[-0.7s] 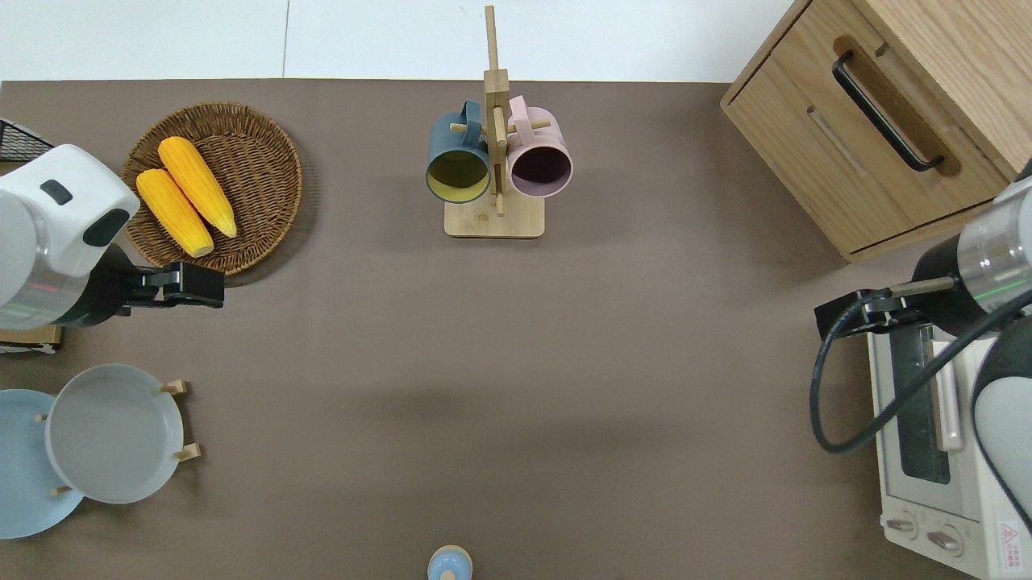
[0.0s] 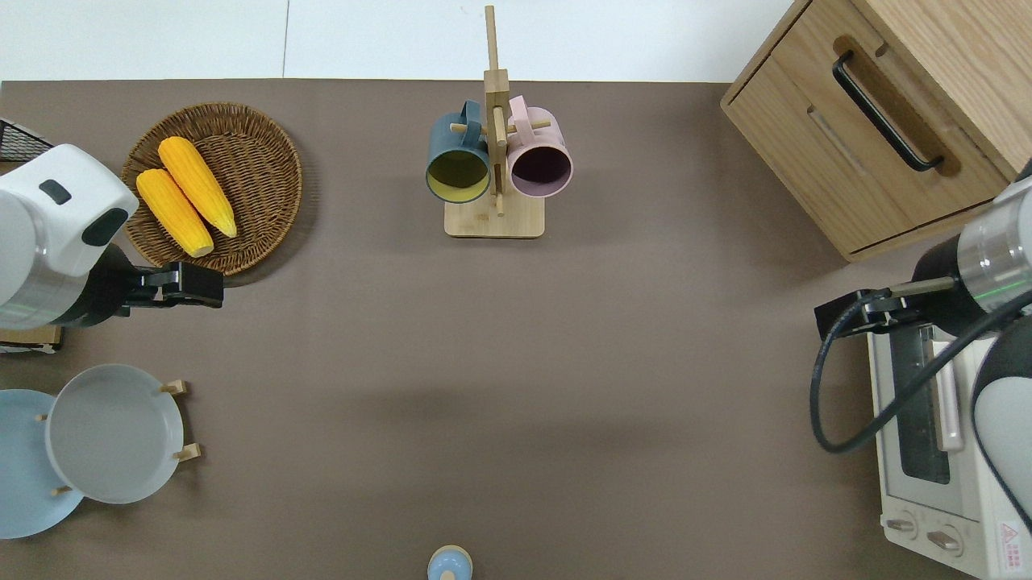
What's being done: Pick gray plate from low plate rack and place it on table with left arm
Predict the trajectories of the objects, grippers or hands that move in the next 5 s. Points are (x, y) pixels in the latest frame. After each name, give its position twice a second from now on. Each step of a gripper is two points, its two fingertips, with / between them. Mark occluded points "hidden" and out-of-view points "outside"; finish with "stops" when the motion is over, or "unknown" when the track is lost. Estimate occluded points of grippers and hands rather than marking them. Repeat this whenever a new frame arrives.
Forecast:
gray plate: (114, 433) (114, 433) (114, 433) (114, 433) (114, 433) (116, 432) (113, 430) (81, 428) (69, 421) (165, 404) (225, 396)
robot's left gripper: (216, 299)/(131, 308) (205, 299)/(119, 308) (124, 339)/(31, 350) (67, 400)/outside (117, 422)/(43, 437) (92, 429)/(84, 431) (95, 426)/(88, 428) (55, 425)/(47, 426) (8, 419)/outside (127, 399)/(120, 400) (225, 383)/(219, 384)

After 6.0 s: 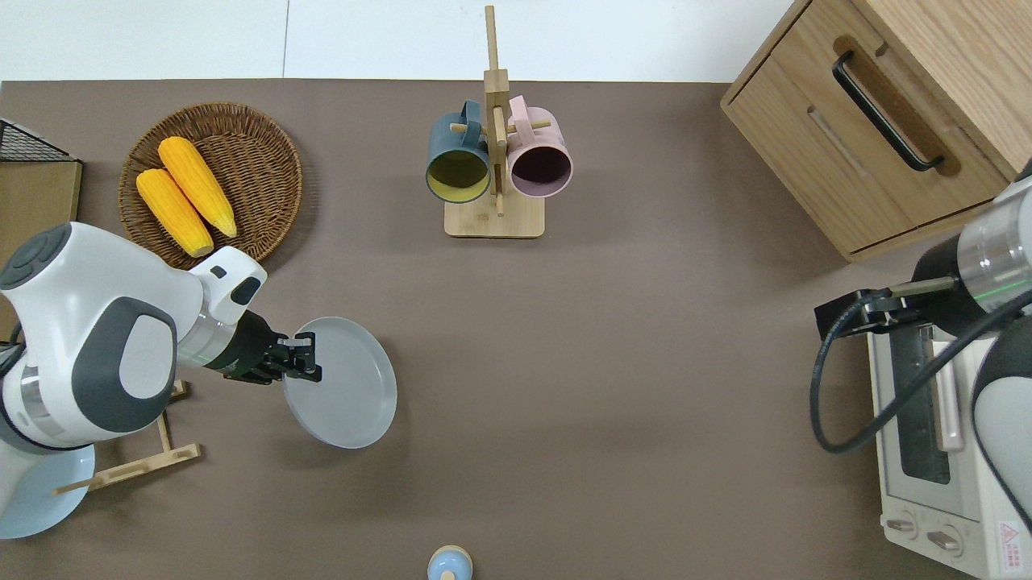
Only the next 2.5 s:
gray plate: (340, 382) (353, 382) (352, 387) (363, 377) (369, 377) (372, 377)
robot's left gripper: (316, 375)/(311, 376) (330, 375)/(323, 377) (345, 368)/(301, 380) (317, 352)/(259, 362) (227, 309)/(151, 312) (191, 322)/(108, 327)

